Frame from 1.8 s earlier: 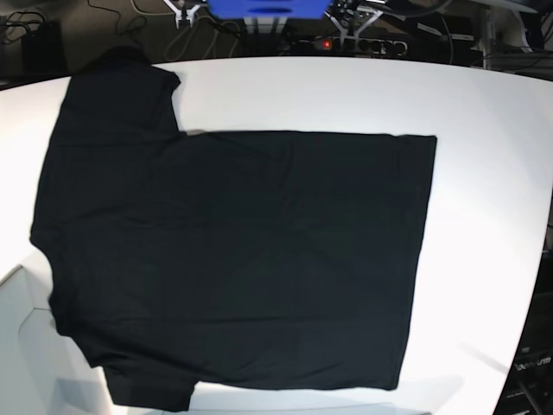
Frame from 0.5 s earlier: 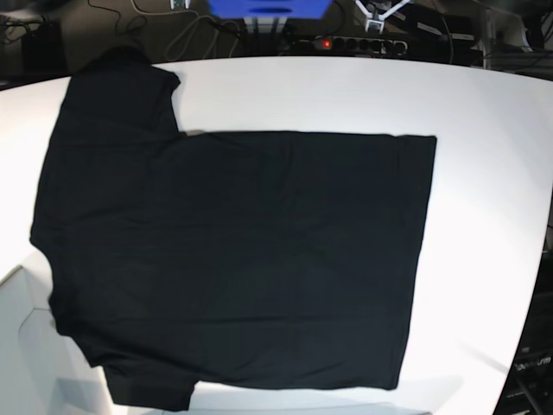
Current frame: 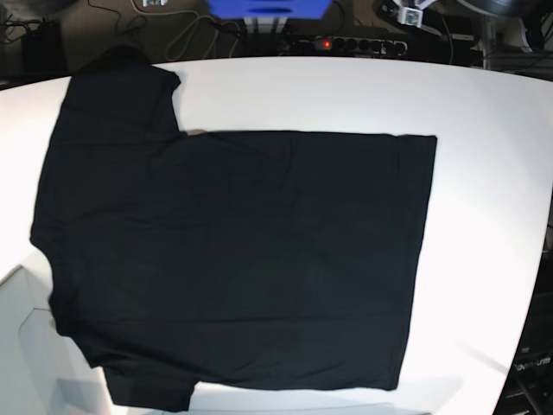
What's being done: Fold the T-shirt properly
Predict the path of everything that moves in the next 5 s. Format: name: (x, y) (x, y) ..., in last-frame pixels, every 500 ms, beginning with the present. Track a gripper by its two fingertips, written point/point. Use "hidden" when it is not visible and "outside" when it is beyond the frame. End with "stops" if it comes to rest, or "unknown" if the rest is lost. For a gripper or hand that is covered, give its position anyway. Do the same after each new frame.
robot's left gripper: (391, 10)/(391, 10) (424, 61)/(409, 58) (451, 136)/(426, 139) (451, 143)/(425, 151) (427, 141)/(412, 144) (419, 140)/(418, 140) (419, 141)/(418, 141) (419, 140)/(418, 141) (418, 141)/(417, 142) (427, 135)/(426, 136) (427, 132)/(426, 132)
robot's right gripper: outside (144, 32)/(140, 32) (144, 67)/(120, 68) (143, 76)/(119, 78) (143, 83)/(119, 84) (96, 117)/(64, 115) (88, 114)/(60, 112) (90, 112)/(62, 110) (94, 112)/(87, 113) (84, 123)/(82, 124) (62, 113)/(50, 112)

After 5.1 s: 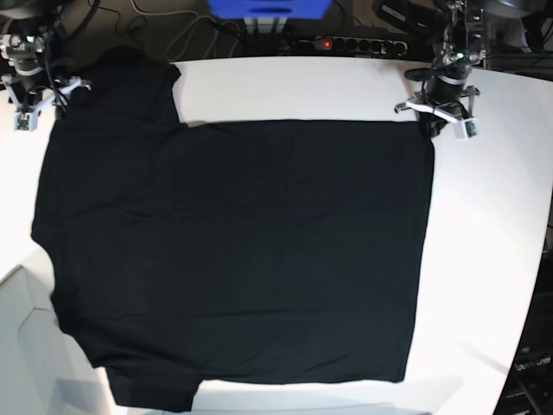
black T-shirt: (223, 239) (223, 239) (222, 237) (221, 233) (222, 225) (224, 218) (221, 228) (224, 241) (227, 254) (229, 263) (230, 265)
robot's left gripper: (427, 132)/(426, 133) (427, 133)/(426, 133) (427, 133)/(426, 134) (427, 130)/(426, 130) (439, 129)/(438, 129) (441, 108)/(439, 108) (442, 116)/(441, 116) (451, 174)/(449, 175) (454, 189)/(453, 190) (450, 205)/(449, 206) (446, 212)/(445, 212)
robot's right gripper: (64, 115)/(43, 113) (75, 110)/(54, 108) (79, 108)/(64, 108) (67, 102)/(66, 102) (50, 109)/(48, 109) (46, 91)/(45, 91) (35, 114)/(33, 114) (53, 173)/(51, 173) (54, 207)/(52, 207) (67, 237)/(66, 237) (69, 257)/(68, 257)

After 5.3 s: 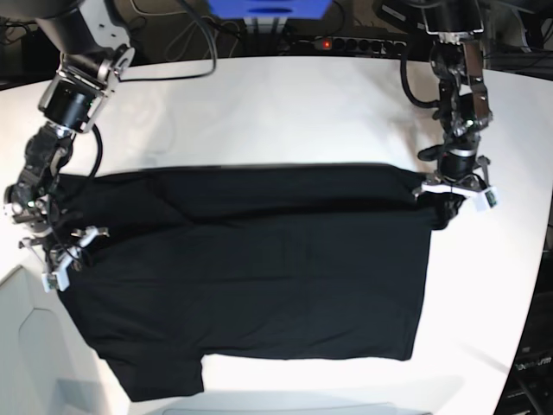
black T-shirt: (231, 266) (231, 266) (231, 266) (231, 266) (231, 266) (230, 266) (226, 259) (223, 252) (225, 259) (227, 271) (225, 226)
robot's left gripper: (447, 219)/(446, 219) (447, 215)/(445, 215) (448, 222)/(446, 223) (463, 219)/(441, 230) (440, 193)/(419, 205) (423, 191)/(422, 192) (425, 190)/(423, 191) (422, 170)/(421, 171) (450, 212)/(448, 212) (446, 208)/(445, 208) (432, 147)/(431, 148)
robot's right gripper: (84, 265)/(83, 265) (100, 274)/(99, 274) (100, 267)/(92, 268) (89, 265)/(69, 268) (81, 243)/(59, 246) (53, 210)/(31, 209) (55, 196)/(41, 195) (42, 177)/(38, 177) (24, 227)/(20, 228) (21, 234)/(17, 234) (29, 158)/(26, 159)

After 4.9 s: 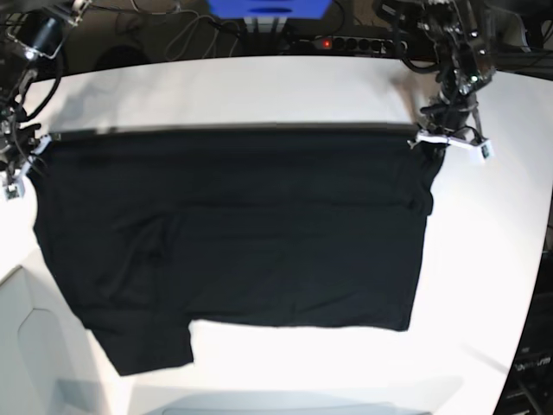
black T-shirt: (225, 233) (225, 201) (223, 184) (222, 176) stops
robot's left gripper: (434, 157)/(433, 158) (432, 116)/(431, 116) (431, 95)/(430, 96) (430, 85)/(429, 86) (449, 86)/(415, 99) (465, 183)/(430, 198) (459, 239)/(426, 257) (434, 279)/(399, 294) (420, 273)/(384, 281) (399, 275)/(397, 275) (392, 271)/(391, 271)
robot's right gripper: (31, 168)/(27, 169) (38, 124)/(34, 125) (34, 109)/(31, 110) (29, 107)/(25, 108) (26, 136)/(5, 139) (51, 244)/(30, 246) (88, 286)/(68, 284) (81, 283)/(61, 279) (83, 269)/(63, 265) (82, 267)/(63, 264) (71, 265)/(69, 265)

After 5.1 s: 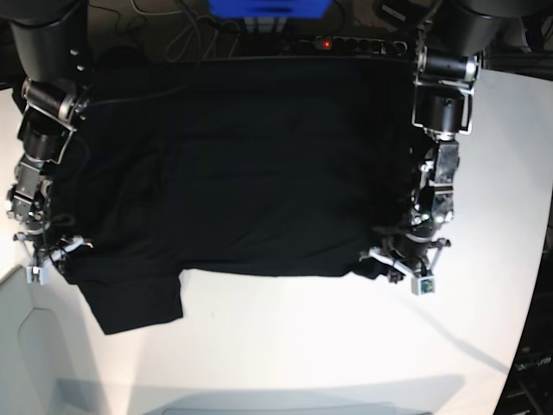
black T-shirt: (220, 176) (224, 169) (225, 158) (220, 134) (220, 130) (221, 127) (223, 134) (226, 147) stops
robot's left gripper: (394, 279)/(392, 279) (416, 276)/(414, 276) (437, 236)/(435, 236) (443, 180)/(442, 180) (435, 152)/(434, 153) (424, 144)/(422, 144) (424, 139)/(423, 139) (425, 150)/(424, 150) (423, 150)/(422, 151) (427, 145)/(418, 151) (428, 145)/(418, 151)
robot's right gripper: (70, 269)/(67, 269) (56, 268)/(54, 268) (53, 240)/(50, 240) (43, 199)/(41, 199) (43, 178)/(41, 178) (43, 160)/(40, 161) (57, 152)/(55, 152) (63, 191)/(61, 191) (52, 183)/(28, 184) (50, 217)/(25, 216) (110, 253)/(87, 255)

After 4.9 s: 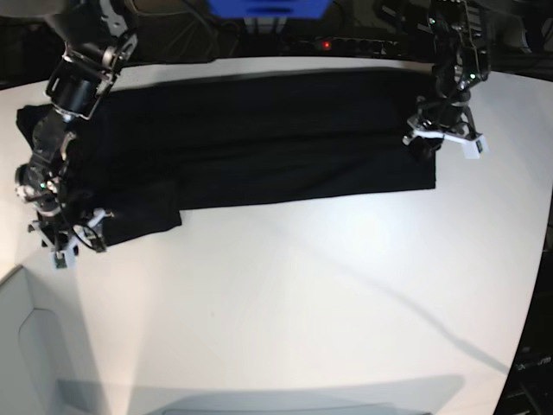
black T-shirt: (225, 145) (225, 145) (225, 146) (230, 143) (233, 141) (233, 141) (235, 140) (237, 140) (239, 139) stops
robot's left gripper: (428, 145)/(418, 152) (428, 143)/(418, 149) (428, 143)/(418, 149) (429, 144)/(419, 150) (429, 147)/(419, 153) (430, 147)/(419, 153) (433, 147)/(422, 153) (433, 144)/(423, 150) (435, 143)/(419, 152) (438, 138)/(414, 150) (455, 133)/(431, 145)
robot's right gripper: (102, 249)/(79, 252) (111, 244)/(90, 245) (86, 255)/(85, 255) (55, 206)/(53, 207) (40, 160)/(39, 160) (48, 123)/(46, 122) (44, 158)/(42, 158) (46, 164)/(44, 164) (36, 161)/(15, 158) (85, 154)/(64, 150) (89, 157)/(68, 153)

